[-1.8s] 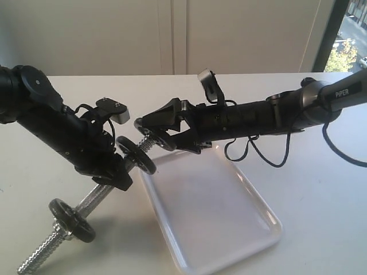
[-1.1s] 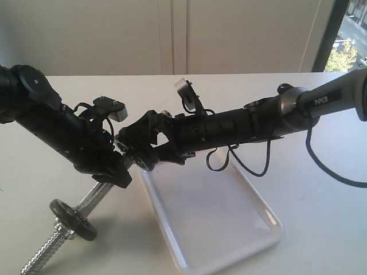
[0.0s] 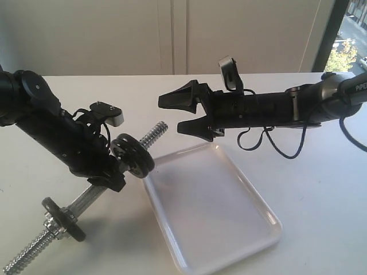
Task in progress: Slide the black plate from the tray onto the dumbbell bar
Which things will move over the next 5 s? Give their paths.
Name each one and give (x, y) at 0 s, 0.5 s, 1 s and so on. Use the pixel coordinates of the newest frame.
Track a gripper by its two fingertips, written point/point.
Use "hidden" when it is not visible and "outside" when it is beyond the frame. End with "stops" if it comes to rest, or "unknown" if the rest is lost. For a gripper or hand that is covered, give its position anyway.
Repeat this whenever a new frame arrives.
black weight plate: (136, 153) (132, 153) (128, 154) (123, 155) (122, 156) stops
chrome dumbbell bar with plates: (92, 193) (88, 192) (83, 192) (80, 192) stops
robot's left gripper: (113, 179)/(125, 184) (108, 178)/(120, 183) (103, 178)/(116, 183) (100, 178)/(113, 184) (96, 183)/(109, 189) (96, 183)/(109, 189) (96, 183)/(109, 189) (96, 183)/(109, 189) (98, 169)/(115, 176) stops
robot's right gripper: (158, 104)/(176, 129) (179, 99)/(187, 118) (197, 70)/(197, 70) outside (265, 16)/(265, 16) (265, 41)/(265, 41) stops

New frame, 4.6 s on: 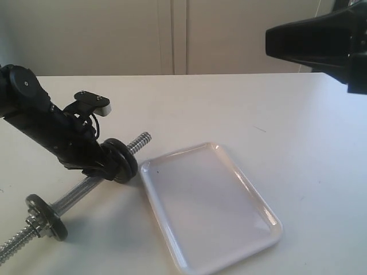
robot's left gripper: (96, 168)/(117, 176) (96, 168)/(117, 176) (96, 168)/(117, 176) (95, 169)/(116, 177) (95, 164)/(115, 173) outside outside outside outside outside outside
robot's right gripper: (265, 42)/(265, 42) (265, 42)/(265, 42) (265, 42)/(265, 42) (265, 42)/(265, 42) (265, 42)/(265, 42) (261, 42)/(261, 42) (360, 52)/(360, 52) (360, 72)/(360, 72) stops

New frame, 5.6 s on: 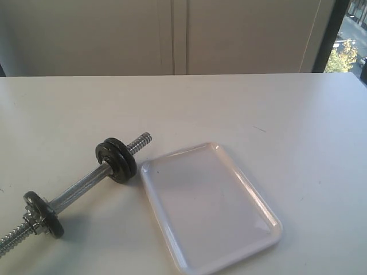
robot's right gripper: (360, 72)/(361, 72) (360, 72)/(361, 72) (341, 122)/(341, 122) (323, 186)/(323, 186) (316, 193)/(316, 193) (326, 217)/(326, 217) (335, 212)/(335, 212) (341, 212)/(341, 212) (361, 221)/(361, 221) outside outside

